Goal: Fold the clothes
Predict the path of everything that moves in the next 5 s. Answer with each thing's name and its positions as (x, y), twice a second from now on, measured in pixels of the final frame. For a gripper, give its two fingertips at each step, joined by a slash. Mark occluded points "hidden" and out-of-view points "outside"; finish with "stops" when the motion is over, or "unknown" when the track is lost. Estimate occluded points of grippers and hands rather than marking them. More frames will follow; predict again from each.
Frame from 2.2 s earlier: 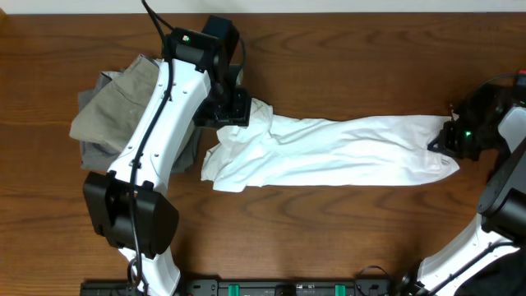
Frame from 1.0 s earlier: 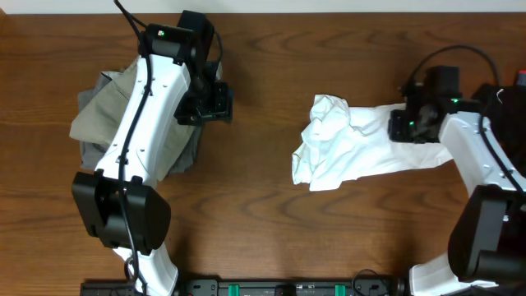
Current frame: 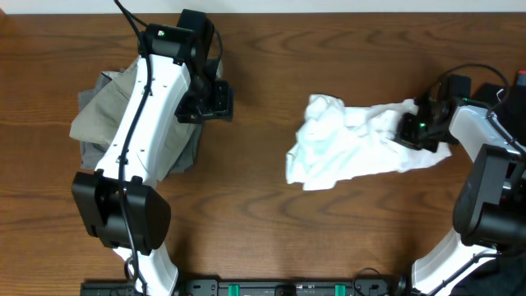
white garment: (360, 141) (355, 141) (355, 141) (361, 141) (324, 149) (251, 132) (241, 135) (248, 142) (249, 142) (251, 141) (253, 139)
robot's left gripper: (203, 121)/(230, 120) (217, 129)/(245, 126) (276, 148)/(303, 144) (304, 151)/(322, 145) (281, 159)/(282, 159) (241, 105)/(242, 105) (244, 124)/(250, 126) (254, 129)/(275, 133) (261, 112)/(278, 115) (287, 126)/(288, 126) (261, 116)/(277, 118)
robot's right gripper: (389, 138)/(389, 139) (357, 126)/(359, 126) (381, 109)/(388, 112) (400, 86)/(410, 87) (404, 85)/(415, 86) (405, 84)/(416, 85) (405, 85)/(416, 86) (404, 86)/(416, 87) (397, 89)/(410, 90) (386, 90)/(399, 90) (384, 95)/(399, 95)

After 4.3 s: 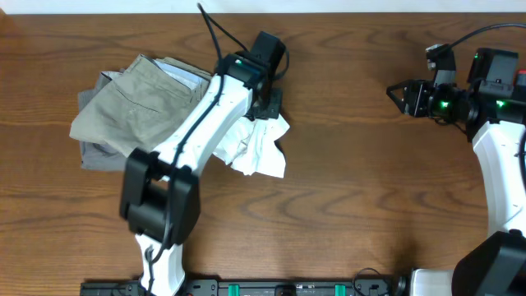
white garment: (250, 141) (252, 140) (255, 138) (263, 139) (288, 151) (299, 161) (289, 157) (284, 160) (285, 160) (290, 161) (295, 162)
robot's left gripper: (264, 110)/(266, 111) (296, 137)/(304, 139) (224, 109)/(243, 110) (240, 135)/(245, 135) (289, 150)/(292, 151) (272, 147)/(282, 148) (259, 150)/(276, 150) (250, 156)/(267, 156) (217, 147)/(244, 145) (246, 151)/(271, 148) (266, 150)/(284, 147)
robot's right gripper: (387, 90)/(401, 90) (385, 91)/(399, 91) (365, 103)/(382, 102) (331, 119)/(353, 115) (318, 132)/(325, 131) (351, 170)/(355, 170) (327, 158)/(334, 158) (311, 167)/(318, 165) (316, 165)/(325, 164) stops

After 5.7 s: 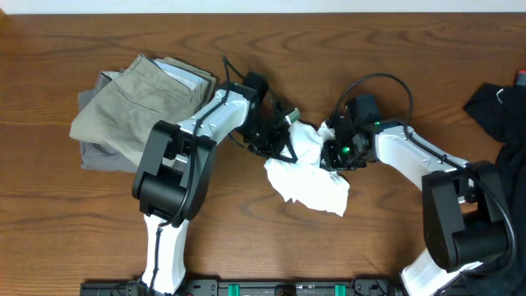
white garment: (308, 168) (236, 142) (164, 115) (146, 111) (149, 113) (150, 116) (146, 116) stops
robot's left gripper: (295, 160)/(296, 160) (244, 108)/(245, 108) (126, 111)/(128, 110) (65, 122)/(93, 108) (115, 120)/(116, 119) (111, 141)/(129, 131) (61, 114)/(107, 104) (62, 178)/(126, 167) stops
robot's right gripper: (320, 165)/(328, 165) (359, 126)/(370, 128) (363, 114)/(375, 115) (363, 114)/(375, 116) (362, 112)/(375, 114) (359, 108)/(374, 110) (377, 87)/(404, 79) (411, 142)/(476, 125) (404, 167)/(463, 152) (418, 147)/(487, 134) (389, 168)/(443, 159)

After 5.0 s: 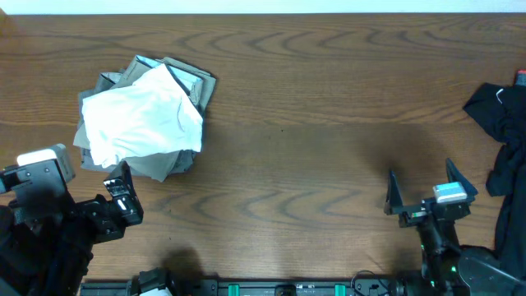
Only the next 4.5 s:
robot's left gripper: (61, 179)/(124, 167) (61, 179)/(124, 167) (61, 179)/(124, 167) (61, 179)/(124, 167) (90, 132)/(146, 128) (118, 161)/(168, 160) (129, 169)/(176, 168) (143, 169)/(186, 169) stops
robot's right gripper: (389, 168)/(443, 159) (375, 167)/(420, 161) stops

